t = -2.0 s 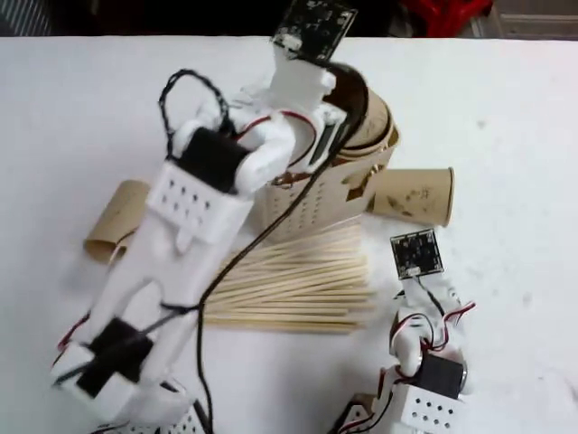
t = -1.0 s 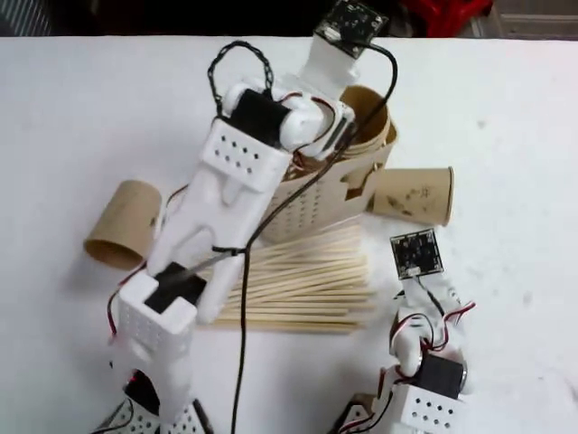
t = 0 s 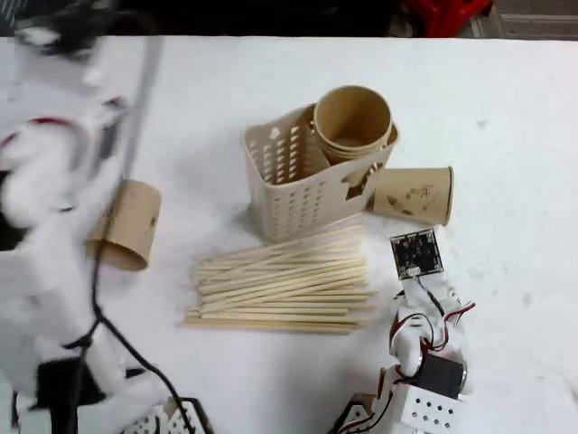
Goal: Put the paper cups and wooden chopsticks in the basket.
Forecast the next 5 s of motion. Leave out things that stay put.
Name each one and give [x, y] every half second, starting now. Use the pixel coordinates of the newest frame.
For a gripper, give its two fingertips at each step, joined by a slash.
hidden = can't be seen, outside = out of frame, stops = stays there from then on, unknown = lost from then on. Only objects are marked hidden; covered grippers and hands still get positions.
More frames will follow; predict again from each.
brown paper cup: [125, 225] [125, 225] [125, 225] [139, 222] [148, 221] [195, 182] [253, 135] [311, 87] [337, 103] [364, 119] [356, 115]
left gripper: [77, 113]/[113, 118] [14, 212]/[42, 222] [74, 239]/[102, 256] [113, 231]/[138, 248] [131, 230]/[142, 238] [171, 187]/[180, 191] [218, 132]/[227, 135] [266, 77]/[275, 80] [298, 93]/[307, 97] [331, 110]/[339, 114] [329, 107]/[337, 111]

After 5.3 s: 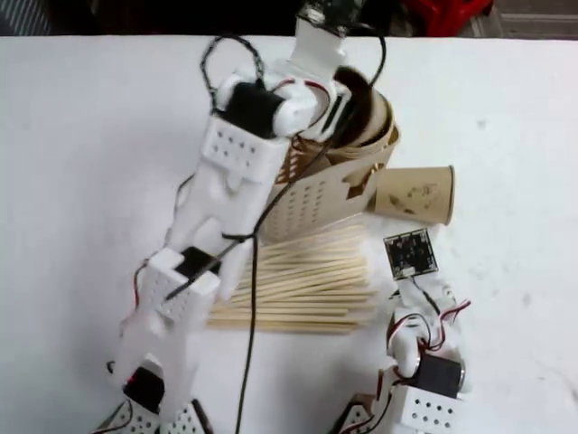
brown paper cup: [354, 128] [354, 128] [354, 128] [354, 128] [354, 128] [354, 130] [351, 135] [346, 140] [342, 146] stops
brown paper cup: [347, 110] [345, 109] [348, 104] [348, 109] [344, 109] [346, 112] [346, 120] [344, 129] [342, 138] stops
beige plastic basket: [316, 170] [316, 168] [316, 168] [316, 168] [318, 167] [316, 168] [313, 171] [309, 174] [305, 177] stops
left gripper: [322, 102]/[330, 106] [324, 97]/[332, 101] [334, 81]/[342, 87] [334, 87]/[342, 93] [331, 82]/[339, 87] [330, 68]/[364, 66] [321, 86]/[359, 87] [311, 112]/[345, 120] [301, 138]/[331, 152] [249, 86]/[286, 89] [163, 171]/[200, 176]

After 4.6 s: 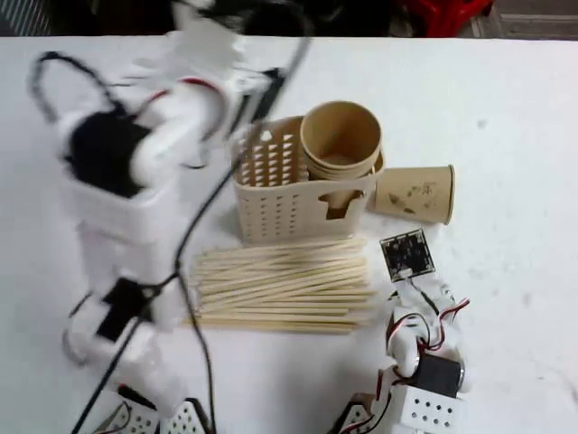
brown paper cup with leaf print: [415, 194] [415, 194] [415, 194] [413, 190] [411, 185] [444, 197] [507, 278] [513, 311] [506, 309] [500, 295] [508, 281]
left gripper: [237, 75]/[275, 75] [144, 194]/[181, 201] [157, 237]/[187, 244] [160, 246]/[189, 253] [161, 247]/[190, 253] [161, 247]/[190, 253] [161, 247]/[190, 253] [164, 247]/[193, 253] [164, 247]/[193, 253] [166, 247]/[194, 254] [172, 250]/[200, 258]
right gripper: [413, 316]/[423, 315] [414, 316]/[425, 314] [443, 249]/[466, 250] [444, 215]/[463, 216] [438, 190]/[449, 190] [464, 187]/[477, 187] [504, 224]/[533, 220] [545, 284]/[569, 270] [517, 332]/[538, 314] [498, 317]/[519, 301] [513, 296]/[522, 292]

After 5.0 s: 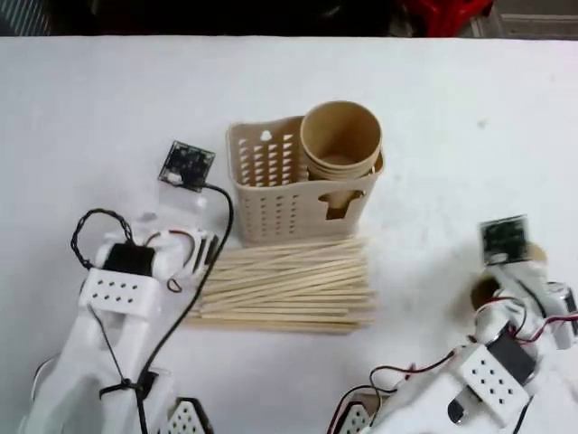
brown paper cup: [340, 149] [340, 149] [331, 118] [337, 133] [340, 142] [342, 138] [340, 131] [342, 124] [344, 127] [342, 135] [341, 137]
brown paper cup: [340, 142] [340, 142] [331, 109] [336, 125] [340, 135] [342, 131] [340, 125] [342, 119] [344, 122] [342, 130] [341, 131]
brown paper cup with leaf print: [508, 281] [424, 204] [387, 98] [366, 100] [352, 107] [345, 120] [340, 118] [343, 112] [345, 115] [343, 123] [342, 125]
beige plastic basket: [303, 180] [303, 180] [300, 162] [302, 171] [304, 177] [305, 174] [305, 167] [307, 157] [307, 158] [305, 164] [304, 165]
left gripper: [172, 250]/[200, 258] [172, 250]/[200, 258] [172, 250]/[200, 258] [172, 250]/[200, 258] [172, 250]/[200, 258] [172, 250]/[200, 258] [172, 250]/[200, 258] [172, 250]/[200, 258] [172, 250]/[200, 258] [172, 250]/[200, 258] [154, 244]/[182, 252]
right gripper: [513, 296]/[522, 292] [456, 222]/[465, 222] [419, 115]/[428, 116] [401, 113]/[410, 113] [383, 113]/[392, 113] [369, 119]/[378, 119] [363, 118]/[374, 118] [359, 114]/[382, 118] [364, 115]/[392, 118] [380, 113]/[412, 118] [434, 185]/[465, 184]

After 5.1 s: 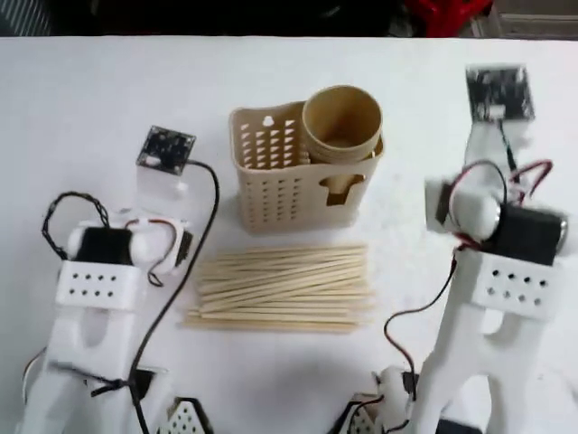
wooden chopstick: [282, 275] [282, 275] [282, 275] [282, 275] [282, 274] [284, 271] [286, 267] [293, 209] [281, 92] hidden [297, 140]
left gripper: [149, 242]/[178, 250] [195, 262]/[212, 289] [255, 269]/[262, 297] [276, 264]/[282, 288] [280, 266]/[286, 284] [283, 265]/[287, 278] [287, 264]/[289, 271] [291, 207]/[295, 212] [279, 75]/[289, 78] [254, 57]/[273, 61] [250, 119]/[271, 126]
right gripper: [447, 203]/[478, 201] [419, 300]/[441, 297] [424, 315]/[446, 311] [424, 319]/[446, 316] [422, 321]/[444, 317] [420, 321]/[442, 317] stops

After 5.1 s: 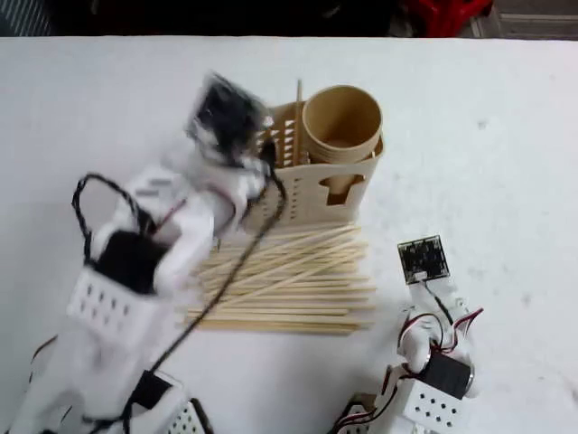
wooden chopsticks: [286, 288] [286, 288] [286, 288] [286, 287] [285, 278] [284, 269] [279, 231] [274, 152] [271, 52] [275, 33] [281, 65]
left gripper: [250, 134]/[272, 141] [267, 239]/[278, 260] [273, 265]/[281, 288] [277, 270]/[284, 291] [281, 268]/[285, 282] [284, 266]/[286, 273] [277, 227]/[281, 233] [271, 145]/[279, 150] [267, 38]/[278, 42] [272, 15]/[284, 19] [276, 57]/[288, 60]

